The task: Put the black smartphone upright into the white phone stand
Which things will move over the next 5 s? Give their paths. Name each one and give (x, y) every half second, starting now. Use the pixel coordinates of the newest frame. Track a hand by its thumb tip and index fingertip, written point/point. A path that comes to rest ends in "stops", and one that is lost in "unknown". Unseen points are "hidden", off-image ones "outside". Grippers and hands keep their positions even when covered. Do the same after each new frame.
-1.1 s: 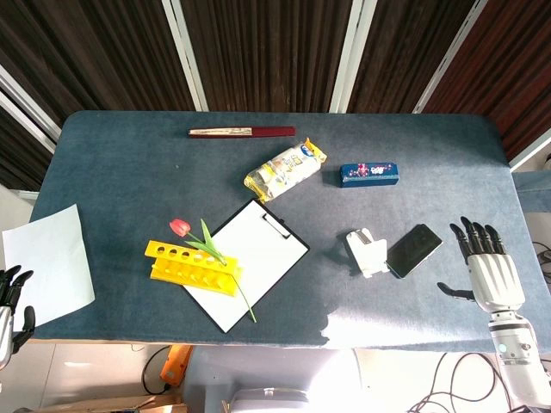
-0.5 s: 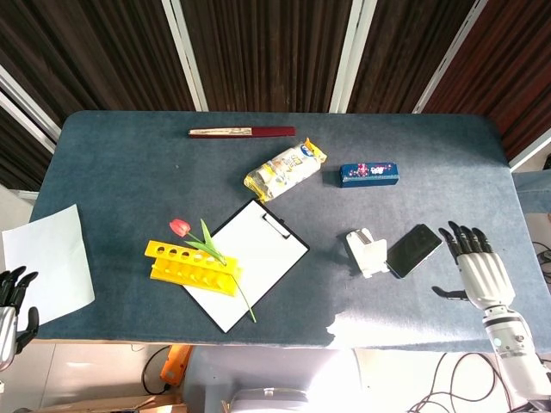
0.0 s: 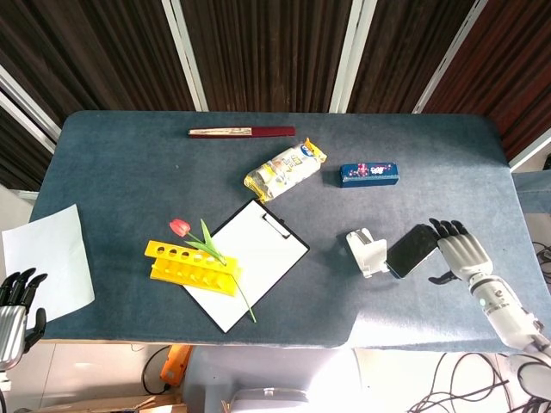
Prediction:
black smartphone: (414, 250) (414, 250) (414, 250) (414, 250) (413, 252) (412, 256) (420, 238) (394, 237) (375, 237) (366, 239) (366, 239)
right robot hand: (430, 279)/(430, 219) (421, 269)/(408, 222) (411, 267)/(399, 225) (409, 267)/(399, 229) (405, 269)/(399, 234) (407, 272)/(399, 237) (417, 255)/(410, 222) (398, 247)/(376, 231) (387, 240)/(355, 238) (383, 238)/(345, 242) (384, 238)/(345, 242)

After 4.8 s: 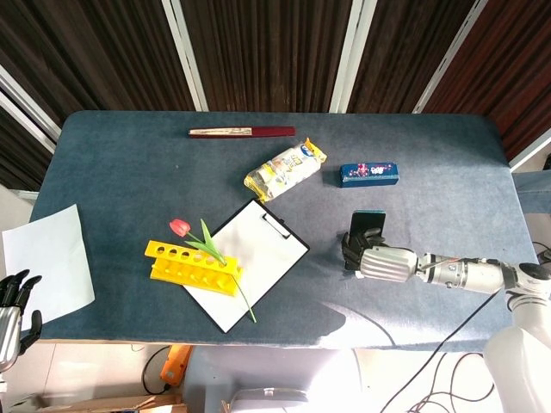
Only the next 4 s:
black smartphone: (365, 241) (368, 237) (373, 236) (375, 235) (375, 234) (371, 233) (364, 244) stops
right robot hand: (383, 239)/(344, 244) (384, 236)/(347, 240) (388, 234)/(351, 239) (388, 231)/(353, 237) (386, 226)/(354, 236) (381, 221)/(350, 233) (381, 221)/(345, 237) (372, 232)/(338, 236) (388, 266)/(373, 222)

